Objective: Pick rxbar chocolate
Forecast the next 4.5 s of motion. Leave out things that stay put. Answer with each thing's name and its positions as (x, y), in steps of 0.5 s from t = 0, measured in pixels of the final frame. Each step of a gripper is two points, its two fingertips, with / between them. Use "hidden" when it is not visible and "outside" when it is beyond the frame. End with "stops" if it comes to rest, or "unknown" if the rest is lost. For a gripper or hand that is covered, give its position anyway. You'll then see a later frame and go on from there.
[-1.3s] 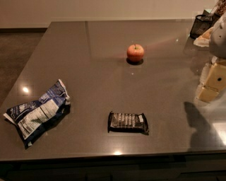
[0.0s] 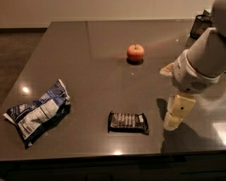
black chocolate rxbar: (128, 123) (128, 123) (128, 123) (128, 123) (128, 123) (129, 122) (130, 121) (135, 109) (139, 96) (142, 87)
robot gripper: (161, 72)/(169, 128) (152, 83)/(160, 138) (143, 93)/(152, 147) (137, 97)/(145, 148) (131, 101)/(136, 145) (130, 105)/(133, 138) (131, 111)/(133, 128) (136, 100)/(138, 116) (141, 87)/(143, 103) (144, 78)/(146, 94)

